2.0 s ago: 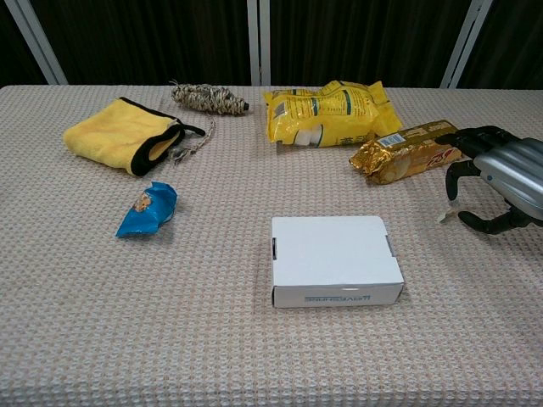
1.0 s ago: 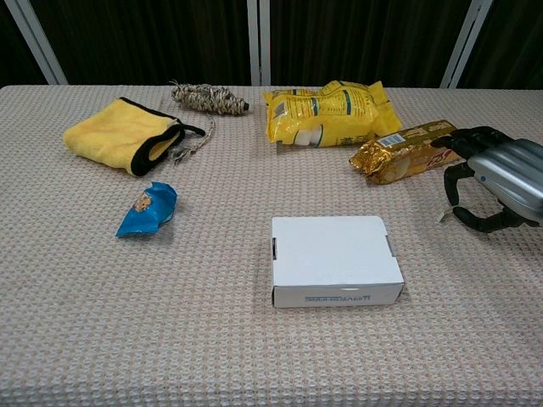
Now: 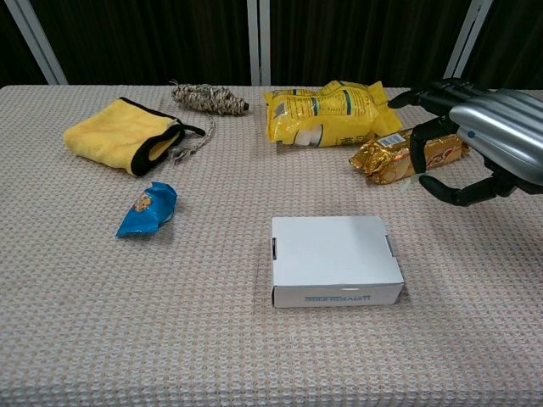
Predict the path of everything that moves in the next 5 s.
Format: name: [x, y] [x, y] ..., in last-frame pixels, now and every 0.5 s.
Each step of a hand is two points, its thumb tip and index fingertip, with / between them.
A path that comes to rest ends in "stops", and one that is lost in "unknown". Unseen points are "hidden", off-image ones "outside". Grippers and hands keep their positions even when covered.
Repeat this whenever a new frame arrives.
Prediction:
pale green tape strip: [417, 177] [382, 224] [359, 241] [346, 245] [331, 244] stops
right robot hand: [421, 179]/[421, 172] [385, 224]/[384, 219] [359, 241]/[358, 236] [347, 246]/[337, 236] [348, 230]/[306, 210] [362, 186]/[327, 211] [358, 206]/[339, 244] [349, 225]/[335, 262] [351, 231]/[341, 268] [349, 233]/[341, 270] [345, 234]/[336, 272]

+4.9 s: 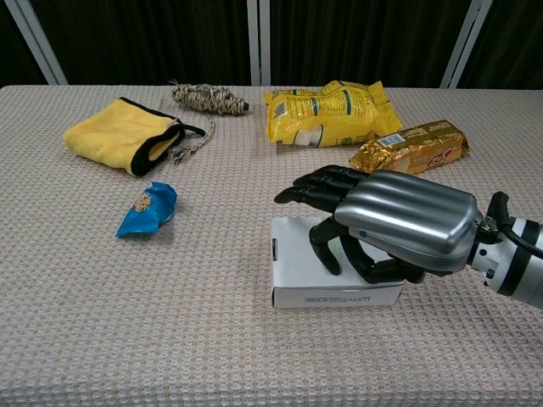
right robot hand: [345, 235]/[337, 273] [342, 231]/[333, 270] [338, 232]/[330, 270] [344, 233]/[336, 272] [349, 233]/[341, 272] [349, 235]/[342, 273] [350, 226]/[341, 266] [345, 230]/[339, 270] [344, 229]/[339, 270] [343, 224]/[336, 264] [342, 216]/[336, 256]

